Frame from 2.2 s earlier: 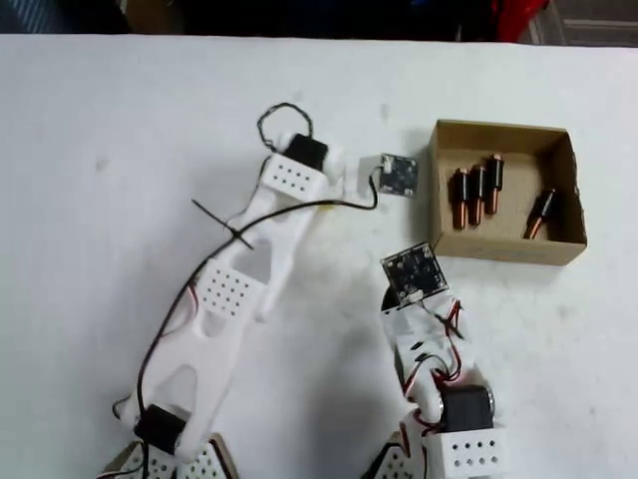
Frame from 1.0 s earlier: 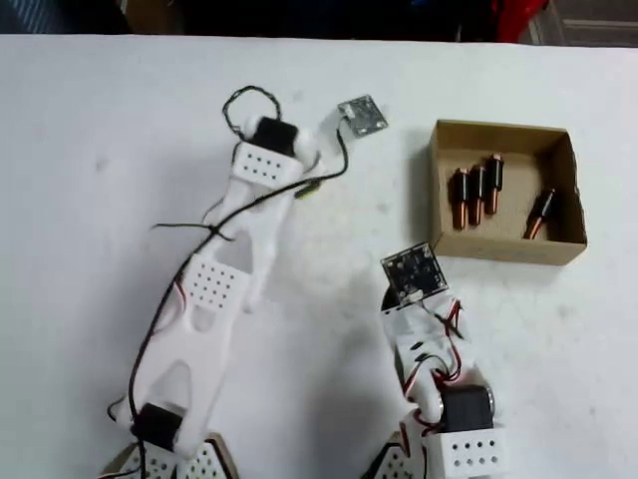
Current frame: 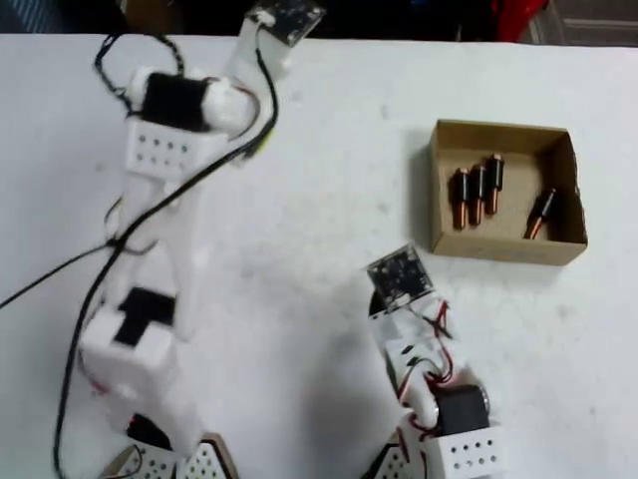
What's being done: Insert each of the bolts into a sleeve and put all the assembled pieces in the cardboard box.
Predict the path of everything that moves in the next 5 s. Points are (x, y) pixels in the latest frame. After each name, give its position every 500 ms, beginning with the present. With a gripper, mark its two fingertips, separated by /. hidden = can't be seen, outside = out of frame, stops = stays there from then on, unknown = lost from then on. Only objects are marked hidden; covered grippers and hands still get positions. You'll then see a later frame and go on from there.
copper bolt: hidden hidden hidden hidden (235, 194) (270, 188) (279, 186) (280, 186) (280, 186) (280, 186) (286, 194)
black sleeve: hidden hidden hidden (318, 286) (314, 277) (312, 274) (313, 271) (315, 266) stops
left gripper: (242, 115)/(257, 128) (208, 157)/(225, 170) (209, 186)/(225, 198) (209, 216)/(225, 226) (221, 194)/(240, 200) (258, 179)/(279, 185) (266, 173)/(287, 180) (266, 169)/(286, 175) (265, 168)/(286, 174) (265, 168)/(286, 174) (270, 176)/(292, 181)
right gripper: (376, 288)/(393, 280) (353, 285)/(370, 276) (331, 283)/(347, 272) (309, 280)/(325, 268) (299, 268)/(315, 256) (297, 265)/(314, 253) (299, 261)/(315, 250) (300, 256)/(317, 245) stops

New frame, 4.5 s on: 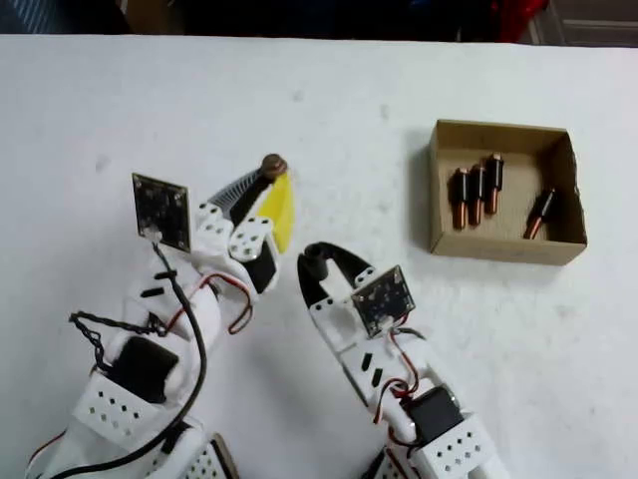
copper bolt: (280, 186) (286, 194) (292, 203) (297, 212) (301, 215) (302, 218) (309, 233) (314, 248) (318, 256) (323, 258) (328, 260)
black sleeve: (316, 264) (316, 264) (316, 264) (316, 263) (317, 259) (318, 259) (318, 260) (319, 260) (321, 260) (324, 259) (328, 258)
left gripper: (265, 168)/(286, 174) (270, 176)/(292, 181) (275, 183)/(298, 188) (279, 190)/(302, 195) (282, 195)/(304, 198) (283, 197)/(304, 200) (292, 213)/(313, 216) (298, 229)/(326, 234) (261, 226)/(287, 230) (196, 211)/(212, 213) (143, 208)/(152, 208)
right gripper: (301, 254)/(318, 243) (301, 255)/(318, 244) (301, 255)/(318, 244) (301, 253)/(318, 242) (303, 249)/(321, 238) (303, 249)/(322, 238) (304, 250)/(323, 239) (305, 250)/(324, 240) (306, 250)/(326, 240) (308, 248)/(329, 238) (312, 246)/(333, 236)

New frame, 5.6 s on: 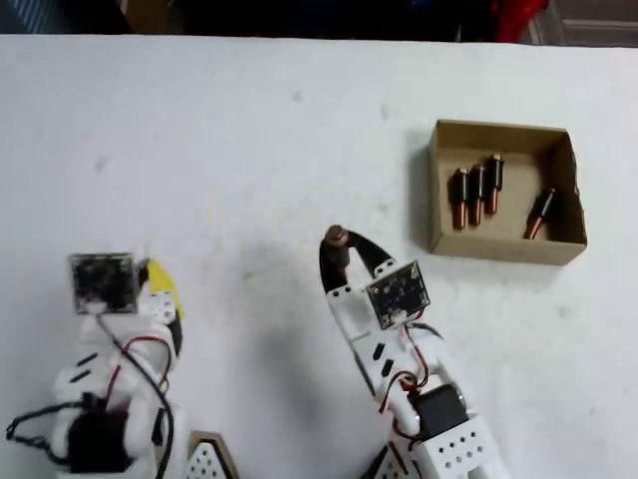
copper bolt: (339, 256) (340, 260) (340, 262) (355, 264) (427, 235) (501, 197) hidden hidden hidden (510, 190) (512, 189)
black sleeve: (338, 254) (339, 259) (340, 263) (354, 266) (426, 239) (500, 202) hidden hidden hidden (510, 181) (512, 180)
assembled bolt and sleeve: (461, 198) (461, 198) (461, 198) (461, 198) (461, 198) (461, 198) (461, 198) (460, 198) (455, 197) (448, 197) (446, 197)
assembled bolt and sleeve: (477, 194) (477, 194) (477, 194) (477, 194) (477, 194) (477, 194) (477, 194) (476, 194) (471, 194) (464, 194) (460, 194)
assembled bolt and sleeve: (494, 183) (494, 183) (494, 183) (494, 183) (494, 183) (494, 183) (494, 183) (492, 183) (486, 183) (479, 183) (475, 183)
left gripper: (143, 260)/(152, 260) (158, 291)/(167, 293) (163, 304)/(172, 306) (173, 311)/(182, 314) stops
right gripper: (323, 241)/(345, 232) (324, 246)/(346, 237) (325, 251)/(347, 241) (341, 255)/(362, 246) (415, 229)/(436, 224) (496, 189)/(517, 188) (509, 176)/(528, 177) (511, 174)/(529, 175) (508, 175)/(531, 177) (518, 157)/(549, 160) (527, 133)/(560, 137)

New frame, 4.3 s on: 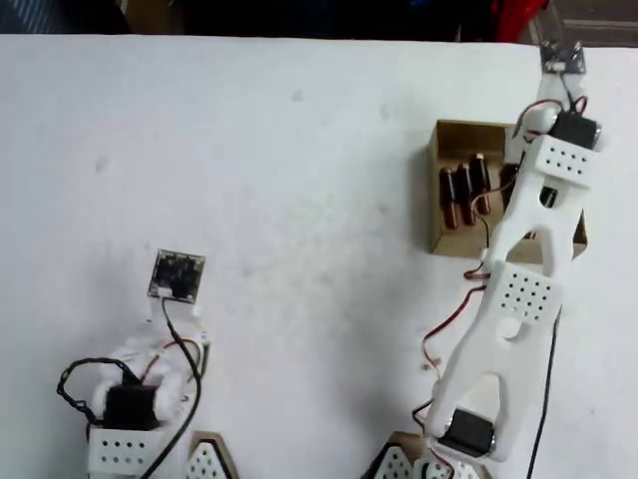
right gripper: (514, 167)/(544, 170) (523, 142)/(555, 147) (541, 115)/(576, 120) (503, 104)/(541, 103) (448, 123)/(487, 122) (442, 201)/(478, 191) (434, 234)/(464, 225) (427, 255)/(448, 249) (419, 277)/(432, 274) (416, 288)/(426, 285) (417, 287)/(427, 284)

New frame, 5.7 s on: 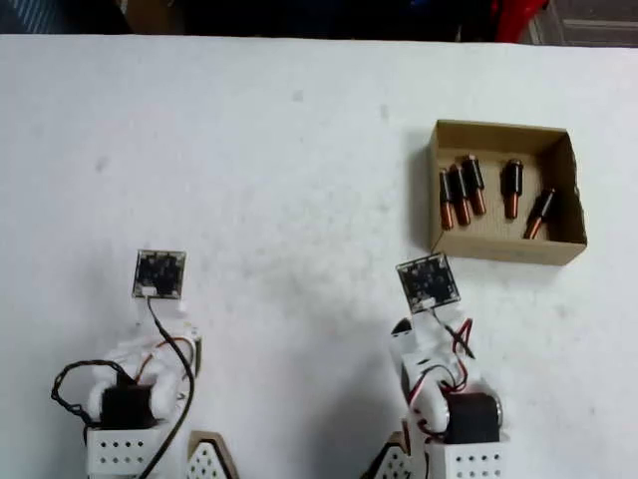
right gripper: (407, 318)/(417, 315) (415, 334)/(425, 332) (429, 331)/(439, 331) (432, 331)/(442, 332) stops

